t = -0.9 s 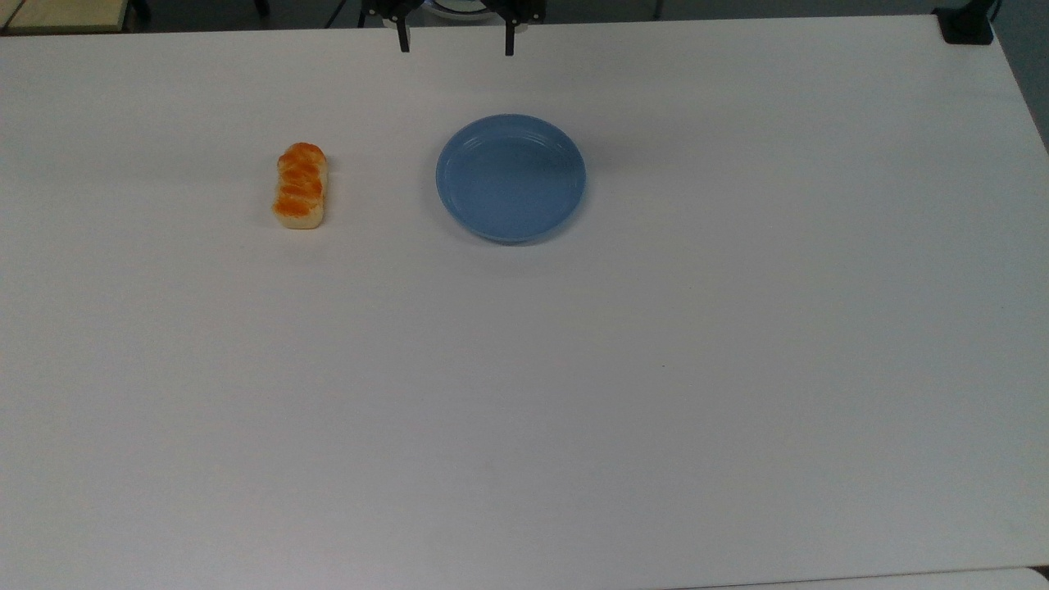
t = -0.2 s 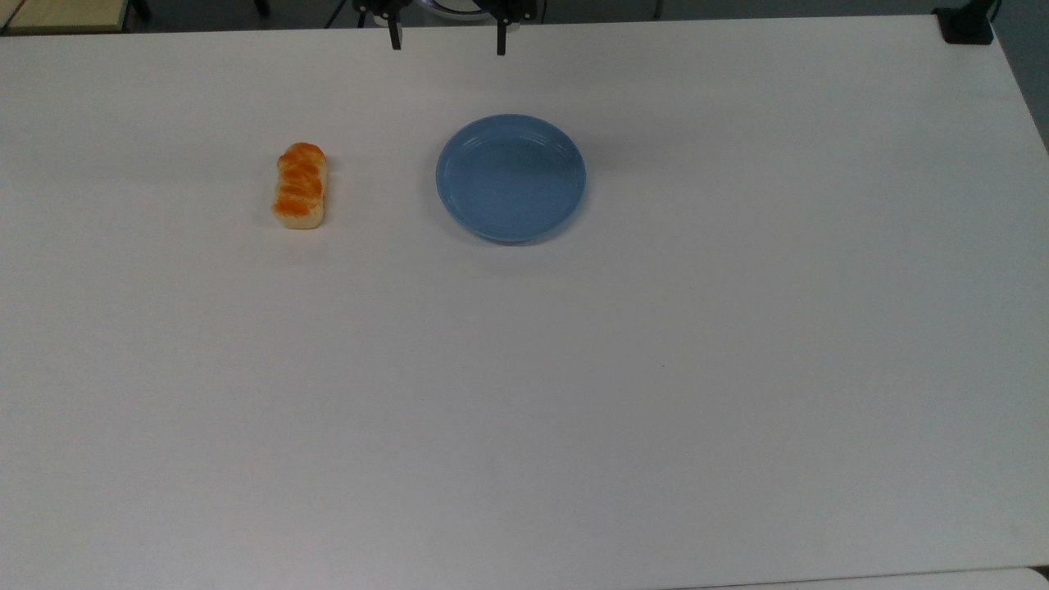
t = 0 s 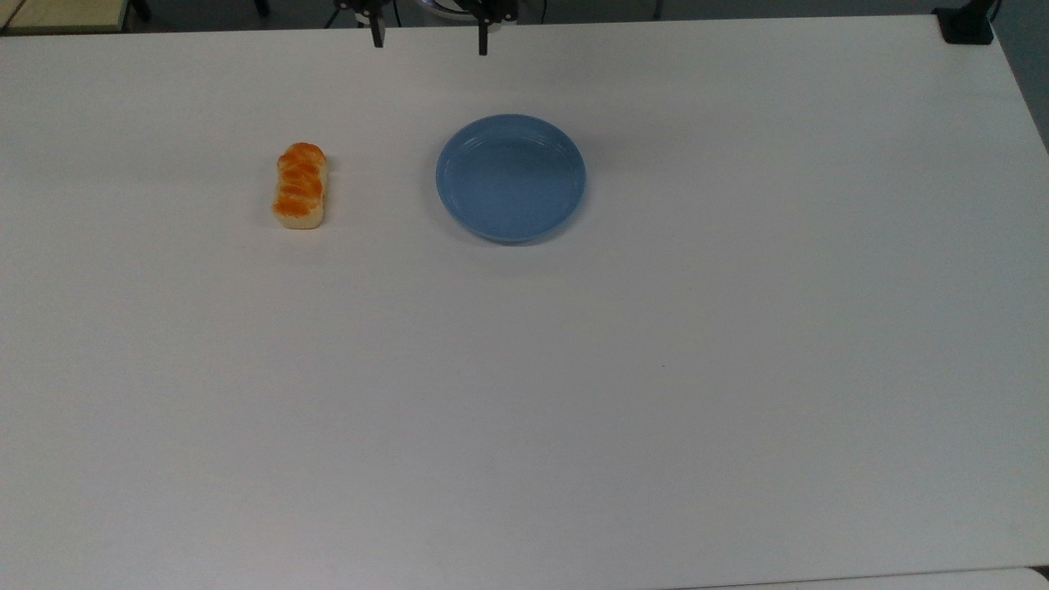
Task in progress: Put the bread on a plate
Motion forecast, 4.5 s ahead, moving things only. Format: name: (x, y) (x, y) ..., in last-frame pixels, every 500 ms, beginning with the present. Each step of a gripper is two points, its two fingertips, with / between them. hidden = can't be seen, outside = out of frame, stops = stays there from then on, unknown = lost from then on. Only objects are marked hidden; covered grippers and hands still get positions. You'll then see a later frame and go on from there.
toasted bread roll: (302, 185) (302, 185) (302, 185) (302, 185) (313, 183) (395, 175) (482, 175) (497, 185) stops
gripper: (382, 38)/(476, 46) (272, 50)/(360, 56) (269, 134)/(340, 140) (261, 177)/(327, 183) (285, 200)/(320, 203) (386, 185)/(415, 187) (473, 185)/(505, 185) (478, 193)/(526, 191) (469, 178)/(538, 176) (451, 82)/(535, 84)

